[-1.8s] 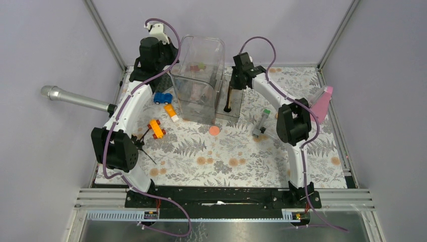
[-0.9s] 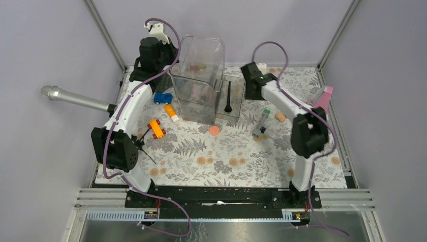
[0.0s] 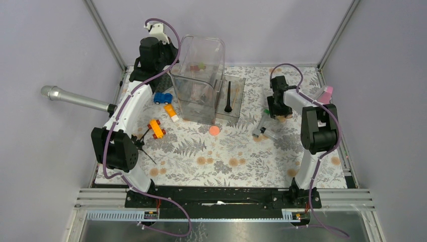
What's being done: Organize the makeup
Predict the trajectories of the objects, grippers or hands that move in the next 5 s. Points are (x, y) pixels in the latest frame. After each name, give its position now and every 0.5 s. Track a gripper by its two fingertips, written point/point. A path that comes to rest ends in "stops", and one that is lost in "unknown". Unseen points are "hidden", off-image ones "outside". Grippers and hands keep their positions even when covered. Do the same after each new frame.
beige makeup sponge: (280, 117) (275, 110) (261, 95) (229, 93) (222, 99) (223, 98) stops
round orange puff: (214, 131) (214, 131) (214, 131) (214, 131) (214, 131) (214, 131) (214, 131) (213, 131) (214, 131) (221, 126) (233, 107)
robot's right gripper: (275, 118)/(285, 116) (279, 120)/(283, 119) (258, 92)/(261, 93) (225, 89)/(231, 93) (228, 92)/(236, 95) (216, 122)/(225, 120) (215, 127)/(224, 126) (213, 129)/(221, 129) (217, 129)/(217, 129) (226, 125)/(226, 125) (238, 109)/(238, 109)

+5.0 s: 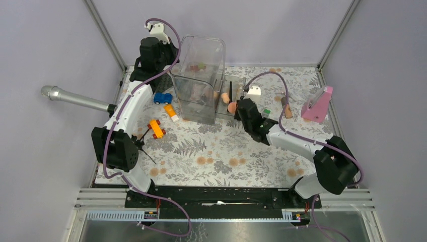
clear drawer: (230, 97) (230, 97) (230, 97) (230, 97) (230, 97) (230, 97) (230, 97) (226, 96) (223, 96) (214, 95) (208, 94)
black makeup brush: (231, 97) (231, 97) (231, 97) (231, 97) (231, 97) (231, 97) (231, 97) (226, 97) (221, 96) hidden hidden
beige makeup sponge: (225, 98) (225, 98) (225, 98) (225, 98) (225, 98) (225, 98) (225, 98) (221, 97) (217, 97) (207, 96) (199, 94)
round orange puff: (233, 107) (235, 103) (236, 101) (237, 101) (237, 101) (237, 101) (237, 101) (232, 100) (226, 100) (219, 99) (213, 97)
robot's right gripper: (239, 107)/(239, 107) (234, 95)/(244, 96) (242, 102)/(254, 103) (252, 102)/(265, 106) (249, 106)/(262, 110) (253, 102)/(266, 106) (253, 101)/(266, 104) (251, 102)/(264, 105) (236, 99)/(246, 103) (225, 97)/(234, 103) (219, 94)/(227, 101)

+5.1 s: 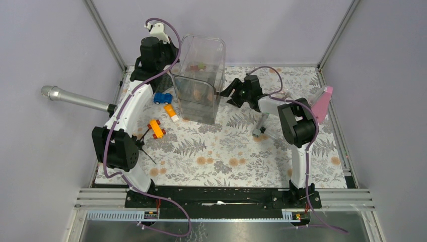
clear drawer: (206, 102) (206, 102) (206, 102) (206, 102) (206, 102) (213, 102) (225, 103) stops
robot's right gripper: (219, 95)/(227, 101) (221, 99)/(224, 103) (220, 97)/(222, 101) (220, 98)/(221, 100) (219, 98)/(219, 98) (232, 100)/(232, 100) (241, 99)/(242, 101) (254, 100)/(261, 104) (275, 101)/(286, 107) (284, 85)/(295, 90) (283, 86)/(294, 88)

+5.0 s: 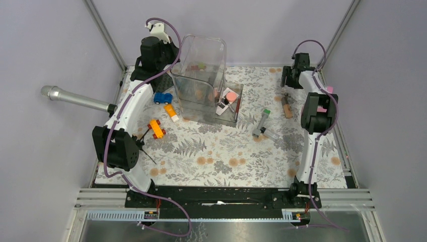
clear drawer: (228, 104) (228, 104) (228, 104) (228, 104) (228, 104) (228, 104) (228, 104) (228, 104) (226, 103) (221, 102) (211, 101)
silver eyelash curler: (286, 96) (287, 96) (287, 96) (297, 74) (249, 90) (230, 98) (228, 100) (228, 100) (227, 99) (224, 98) hidden
robot's right gripper: (282, 86)/(294, 88) (283, 91)/(287, 91) (285, 91)/(285, 91) (303, 67)/(303, 67) (251, 84)/(251, 84) (235, 87)/(243, 92) (279, 85)/(297, 86) (264, 90)/(277, 94) (242, 102)/(251, 104) (233, 104)/(243, 107) (224, 102)/(234, 105)

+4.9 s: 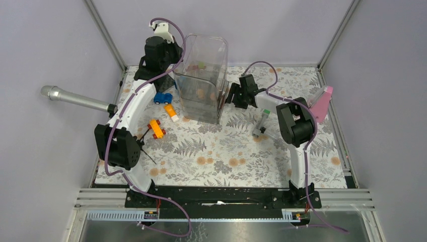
clear hinged lid: (204, 60) (204, 60) (204, 60) (204, 60) (204, 60) (203, 59) (202, 59) (203, 58) (203, 58) (204, 55) (205, 49)
robot's left gripper: (182, 50)/(182, 50) (182, 50)/(183, 50) (183, 50)/(184, 50) (180, 51)/(188, 51) (179, 54)/(188, 53) (178, 55)/(187, 54) (178, 55)/(187, 54) (178, 55)/(187, 54) (177, 55)/(187, 54) (172, 57)/(186, 54) (170, 56)/(187, 52)
robot's right gripper: (225, 102)/(235, 106) (223, 101)/(233, 105) (230, 91)/(239, 96) (228, 92)/(230, 93) (224, 89)/(225, 90) (223, 82)/(223, 83) (223, 83)/(223, 84) (223, 83)/(224, 84) (224, 82)/(225, 83) (224, 75)/(224, 76) (223, 67)/(223, 68)

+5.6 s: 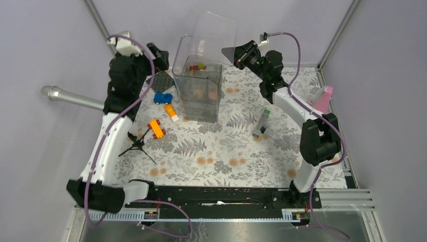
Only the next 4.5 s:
clear hinged lid: (206, 42) (204, 40) (205, 40) (206, 40) (206, 40) (202, 38) (195, 35) (195, 35) (200, 42) (191, 45)
robot's left gripper: (146, 56)/(167, 51) (161, 74)/(180, 80) (168, 64)/(186, 70) (170, 60)/(188, 65) (172, 59)/(186, 63) (176, 60)/(183, 61) (174, 58)/(175, 58) (172, 57)/(176, 57) (171, 58)/(177, 58) (168, 57)/(169, 56)

